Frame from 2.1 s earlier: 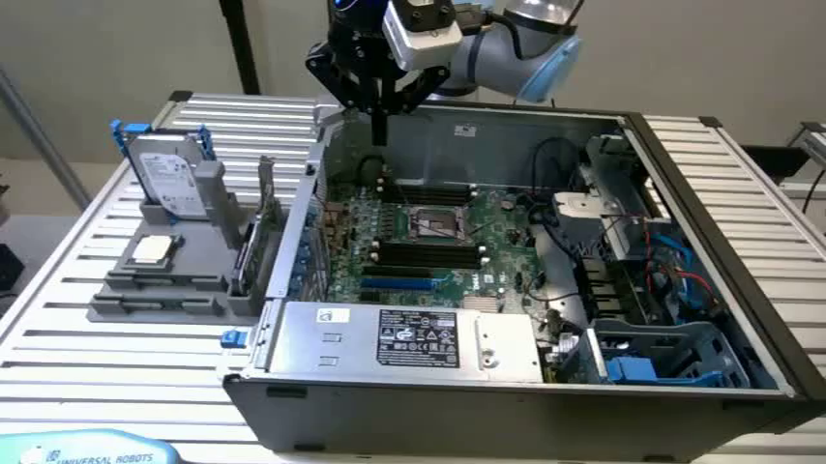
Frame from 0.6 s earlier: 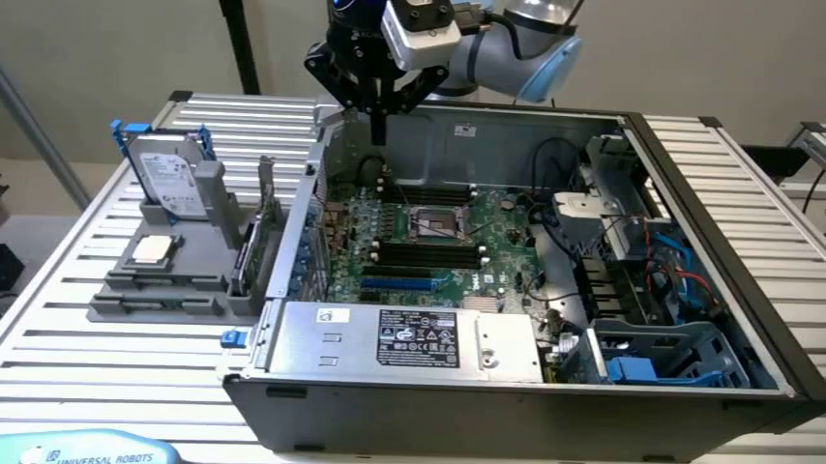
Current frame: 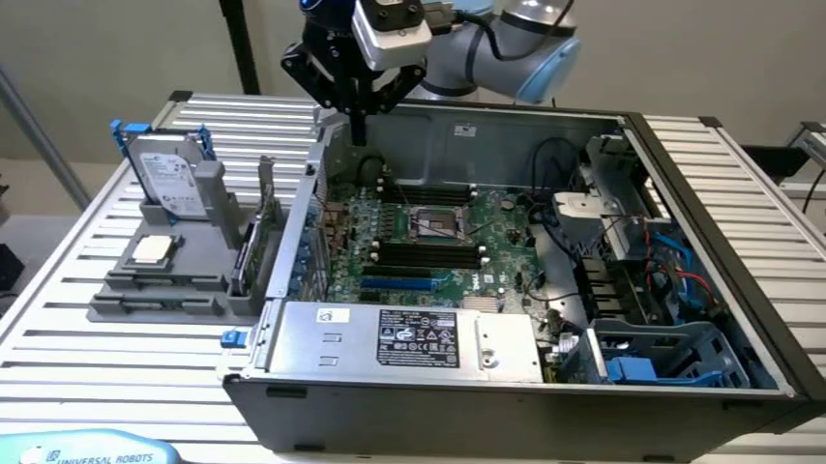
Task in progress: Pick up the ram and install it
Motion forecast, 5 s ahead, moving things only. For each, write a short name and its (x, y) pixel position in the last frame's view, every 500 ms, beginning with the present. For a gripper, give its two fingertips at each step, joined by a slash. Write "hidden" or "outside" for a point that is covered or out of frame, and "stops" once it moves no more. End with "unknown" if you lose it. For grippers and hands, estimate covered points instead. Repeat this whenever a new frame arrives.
gripper: (363, 141)/(362, 141) (340, 142)/(340, 142) (318, 143)/(317, 143) (295, 143)/(295, 143) (273, 145)/(272, 145) (251, 146)/(250, 146) (228, 148)/(228, 148) (206, 150)/(205, 150) (184, 152)/(183, 152) (162, 154)/(161, 154) (139, 157)/(139, 157)

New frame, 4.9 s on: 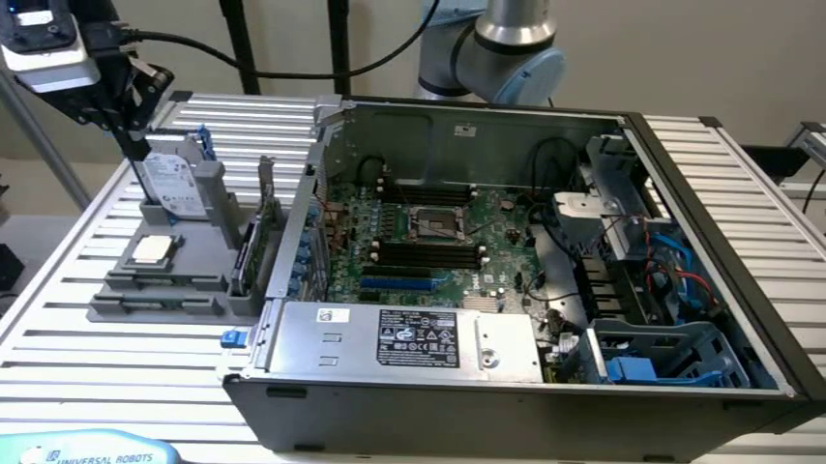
gripper: (144, 156)/(143, 156) (123, 160)/(123, 160) (111, 168)/(110, 168) (99, 176)/(98, 176) (89, 179)/(88, 179) stops

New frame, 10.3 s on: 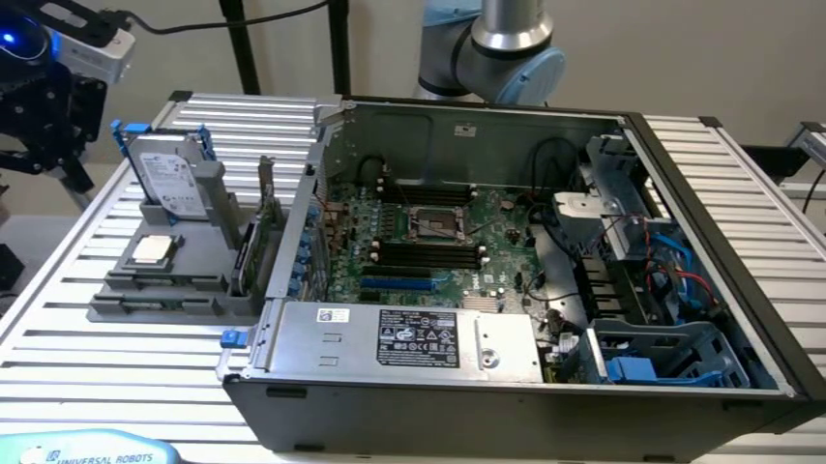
gripper: (82, 188)/(82, 188) (83, 191)/(83, 191) (86, 194)/(85, 195) (89, 198)/(89, 199) (94, 203)/(93, 203) (101, 208)/(100, 208) (105, 214)/(105, 215) (110, 219)/(106, 225) (115, 223)/(105, 238) (119, 232)/(110, 246) (127, 240)/(118, 255)

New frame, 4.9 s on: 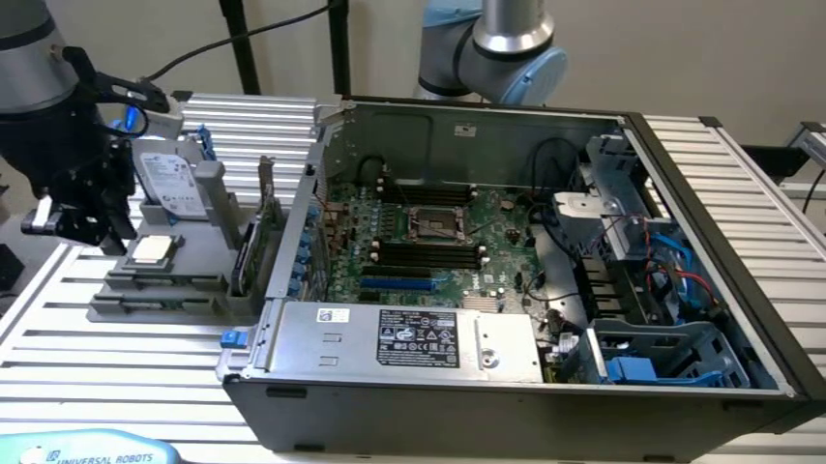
gripper: (125, 238)/(116, 253) (133, 246)/(124, 261) (139, 254)/(130, 269) (142, 260)/(134, 275) (146, 266)/(138, 281) (149, 271)/(142, 286) (152, 276)/(145, 291) (155, 281)/(148, 296) (157, 285)/(151, 300) (160, 290)/(154, 305) (163, 294)/(157, 308)

